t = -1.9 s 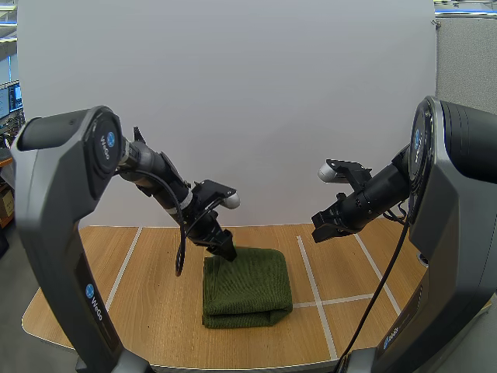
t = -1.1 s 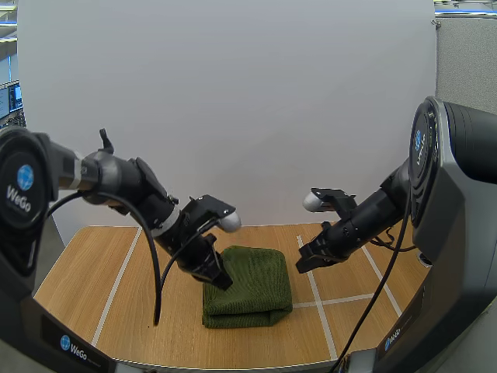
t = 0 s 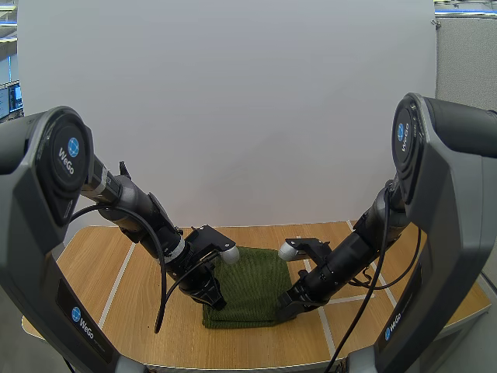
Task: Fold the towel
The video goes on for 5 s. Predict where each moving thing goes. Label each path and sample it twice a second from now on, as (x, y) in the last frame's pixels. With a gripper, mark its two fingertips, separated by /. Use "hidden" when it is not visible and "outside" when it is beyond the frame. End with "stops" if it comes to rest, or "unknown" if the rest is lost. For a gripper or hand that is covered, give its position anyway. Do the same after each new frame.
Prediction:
left gripper: (220, 309)/(224, 304) (221, 311)/(225, 306) (217, 266)/(222, 260) (223, 258)/(229, 253) (225, 263)/(229, 258) (226, 267)/(230, 263) (228, 243)/(233, 237) (230, 249)/(230, 235) (232, 266)/(226, 240) (226, 270)/(215, 255) (220, 275)/(204, 271)
right gripper: (279, 315)/(282, 298) (280, 315)/(282, 298) (281, 253)/(280, 242) (280, 244)/(280, 227) (280, 252)/(280, 233) (278, 263)/(278, 243) (282, 239)/(280, 222) (289, 236)/(287, 219) (297, 240)/(295, 222) (302, 253)/(298, 236) (306, 266)/(301, 250)

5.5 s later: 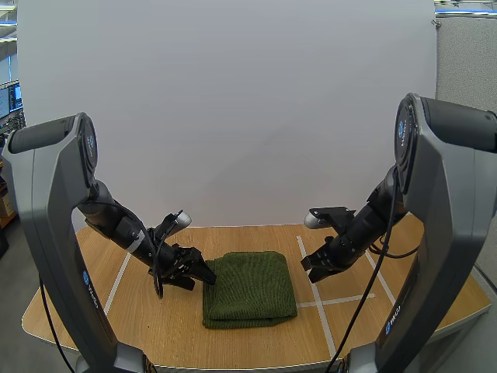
green towel: (249, 291) (249, 291) (249, 291) (249, 291) (249, 291) (250, 289) (224, 277) (192, 263) (160, 248) (109, 229) (102, 242)
left gripper: (214, 280)/(193, 286) (218, 278)/(199, 286) (220, 277)/(202, 286) (221, 277)/(203, 286) (221, 277)/(203, 286) (235, 277)/(221, 285) (215, 265)/(205, 272) (187, 250)/(180, 255) (158, 235)/(155, 239) (107, 218)/(105, 221) (98, 232)/(95, 233)
right gripper: (311, 278)/(304, 264) (305, 284)/(299, 269) (297, 286)/(291, 271) (292, 285)/(285, 270) (291, 285)/(283, 270) (290, 285)/(283, 270) (291, 281)/(283, 268) (292, 277)/(285, 264) (293, 272)/(286, 260) stops

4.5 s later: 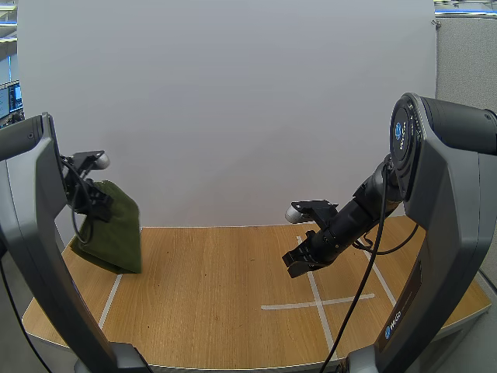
green towel: (109, 229) (102, 242) (101, 242) (98, 242) (98, 241) (96, 240) (94, 239) (95, 239) (96, 239) (96, 240) (96, 246)
left gripper: (107, 218)/(105, 221) (98, 232)/(95, 233) (93, 235)/(90, 236) (88, 237)/(85, 239) (87, 237)/(83, 239) (84, 237)/(81, 239) (83, 237)/(80, 239) (87, 236)/(84, 238) (89, 236)/(85, 237) (91, 235)/(76, 235) (80, 207)/(59, 205)

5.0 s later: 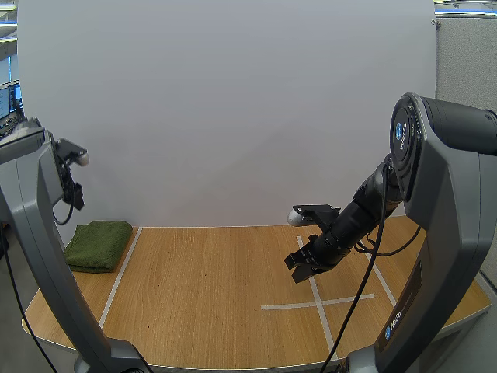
left gripper: (80, 207)/(59, 205) (81, 153)/(60, 153) (89, 97)/(62, 99) (106, 41)/(60, 48) (116, 33)/(47, 42) (109, 87)/(30, 89) (108, 99)/(25, 102) (111, 98)/(27, 100) (124, 93)/(35, 94) (138, 88)/(43, 87) (154, 105)/(50, 105)
right gripper: (294, 278)/(287, 262) (287, 244)/(293, 240) (282, 201)/(307, 203) (284, 150)/(334, 155) (300, 120)/(378, 129) (329, 125)/(431, 141) (328, 159)/(443, 165) (306, 190)/(425, 173) (300, 235)/(413, 212) (294, 280)/(401, 251) (290, 307)/(394, 274)

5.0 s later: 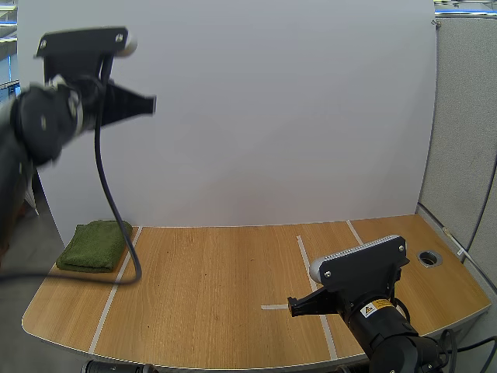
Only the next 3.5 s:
left gripper: (154, 105)/(50, 105) (160, 234)/(36, 221) (175, 295)/(63, 277) (180, 307)/(71, 289) stops
right gripper: (290, 307)/(394, 274) (290, 307)/(394, 274) (290, 307)/(394, 274) (290, 307)/(394, 274) (290, 307)/(394, 274) (290, 307)/(394, 274) (297, 308)/(401, 290) (300, 309)/(403, 297)

